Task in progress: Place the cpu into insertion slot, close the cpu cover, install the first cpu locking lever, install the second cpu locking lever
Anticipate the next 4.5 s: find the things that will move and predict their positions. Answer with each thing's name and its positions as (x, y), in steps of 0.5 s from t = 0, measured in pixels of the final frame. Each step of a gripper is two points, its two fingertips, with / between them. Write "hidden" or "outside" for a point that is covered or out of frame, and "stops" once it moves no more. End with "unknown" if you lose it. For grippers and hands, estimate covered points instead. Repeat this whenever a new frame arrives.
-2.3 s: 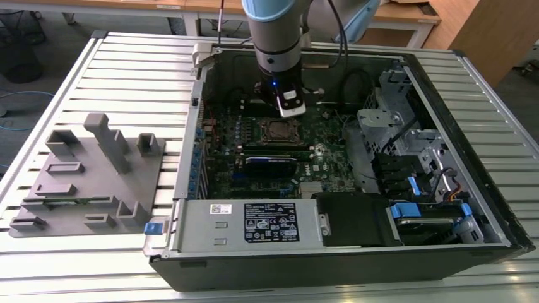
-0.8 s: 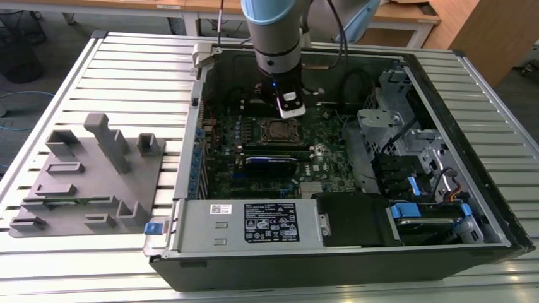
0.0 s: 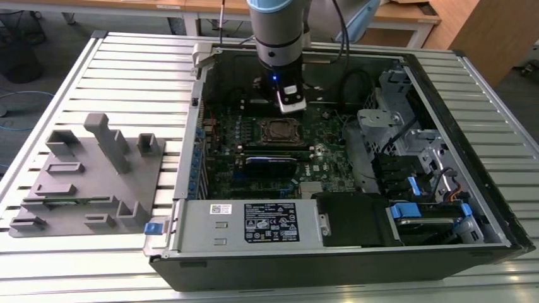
gripper: (286, 119)/(285, 119) (283, 122)/(283, 122) (281, 129)/(281, 129) stops

